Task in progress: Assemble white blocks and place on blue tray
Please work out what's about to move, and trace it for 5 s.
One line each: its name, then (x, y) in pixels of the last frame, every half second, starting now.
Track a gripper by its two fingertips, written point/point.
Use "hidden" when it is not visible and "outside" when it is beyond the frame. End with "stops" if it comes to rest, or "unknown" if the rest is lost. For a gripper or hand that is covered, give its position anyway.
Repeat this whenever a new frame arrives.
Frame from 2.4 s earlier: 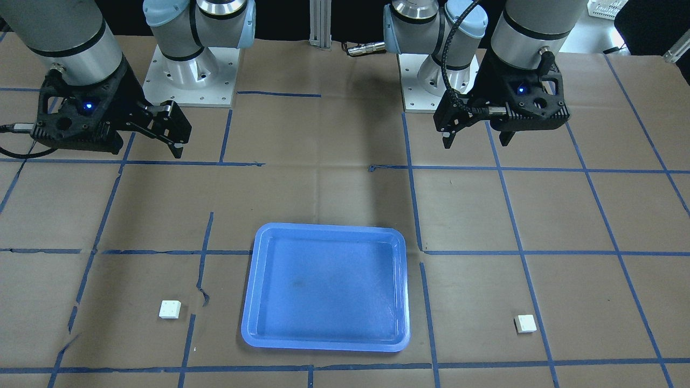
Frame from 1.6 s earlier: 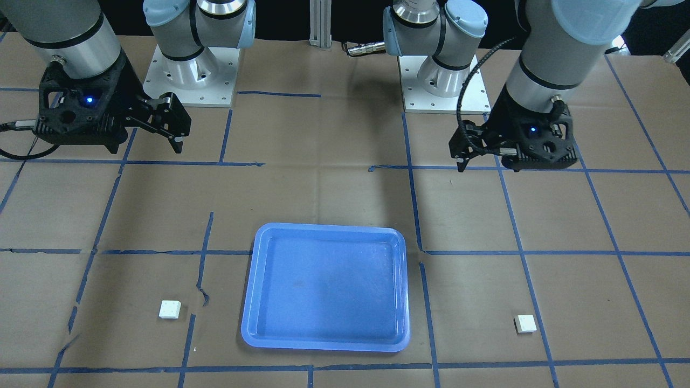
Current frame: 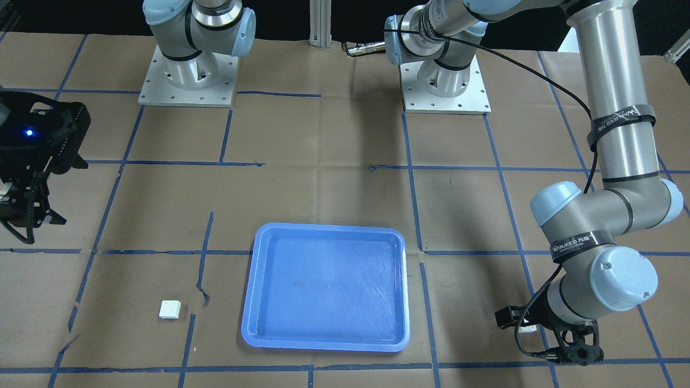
small white block: (169, 309) (169, 309) (169, 309) (169, 309) (169, 309) (169, 309) (169, 309) (167, 311) (163, 316) (159, 321) (166, 318)
small white block: (525, 323) (525, 323) (527, 323) (528, 323) (523, 321) (492, 311) (460, 301) (425, 292) (385, 284) (345, 276) (333, 274)
robot's left gripper: (541, 321)/(501, 323) (543, 323)/(504, 324) (535, 324)/(509, 325) (530, 323)/(515, 324) (530, 313)/(514, 311) (504, 305)/(491, 294) (464, 307)/(458, 291) (407, 302)/(404, 286) (352, 288)/(350, 273) (330, 275)/(330, 260) (331, 276)/(331, 261)
robot's right gripper: (86, 169)/(64, 219) (71, 238)/(59, 294) (115, 278)/(108, 331) (145, 281)/(137, 329) (164, 282)/(154, 326) (171, 291)/(161, 334) (172, 293)/(162, 332) (171, 301)/(164, 329) (170, 308)/(166, 325) (158, 315)/(152, 332) (158, 312)/(151, 329)

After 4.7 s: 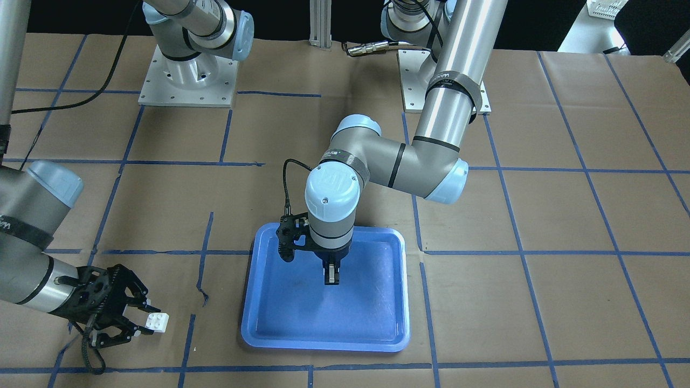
small white block: (157, 322) (170, 315) (182, 308) (200, 301) (236, 292) (271, 284) (304, 276) (310, 275) (316, 274) stops
robot's left gripper: (330, 274)/(330, 260) (332, 277)/(332, 262) (338, 283)/(336, 266) (343, 291)/(340, 262) (365, 298)/(359, 266) (392, 266)/(380, 236) (438, 203)/(410, 178) (472, 163)/(429, 156) (510, 163)/(456, 164) (504, 157)/(450, 157) (502, 155)/(448, 154)
robot's right gripper: (155, 315)/(148, 333) (162, 308)/(156, 326) (174, 301)/(168, 318) (199, 295)/(196, 311) (230, 283)/(228, 299) (270, 278)/(268, 293) (303, 269)/(302, 284) (311, 266)/(310, 281) (316, 266)/(315, 281) stops

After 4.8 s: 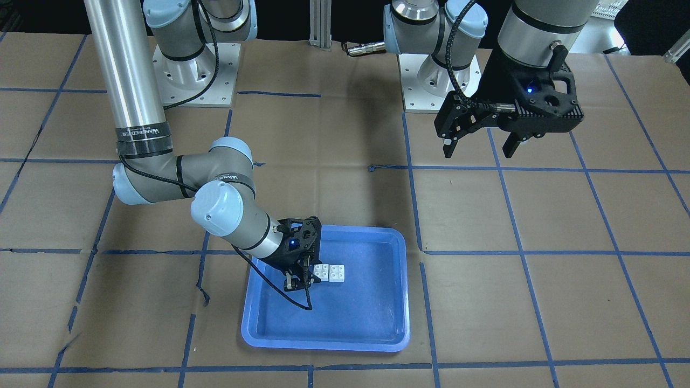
robot's left gripper: (502, 155)/(448, 154) (503, 154)/(448, 153) (506, 152)/(451, 152) (509, 151)/(454, 151) (524, 153)/(469, 154) stops
robot's right gripper: (321, 266)/(319, 280) (321, 266)/(319, 280) (322, 265)/(320, 280) (322, 265)/(321, 280) (323, 264)/(321, 280) (323, 259)/(320, 284) (322, 254)/(317, 288) (315, 253)/(309, 291) (287, 246)/(272, 285) (245, 225)/(207, 256) (213, 185)/(160, 196)

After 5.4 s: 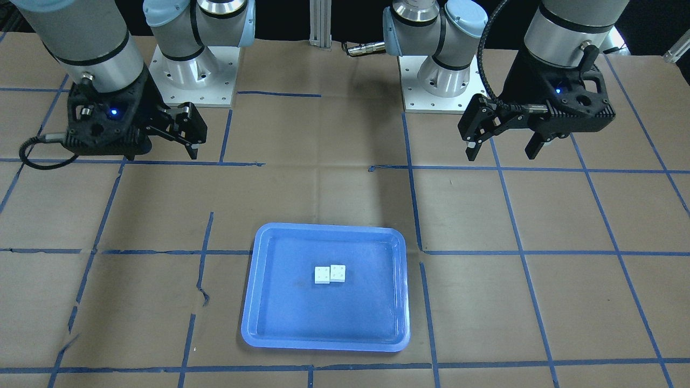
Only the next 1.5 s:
robot's right gripper: (194, 155)/(137, 156) (174, 131)/(118, 127) (173, 126)/(116, 121) (182, 122)/(125, 118)

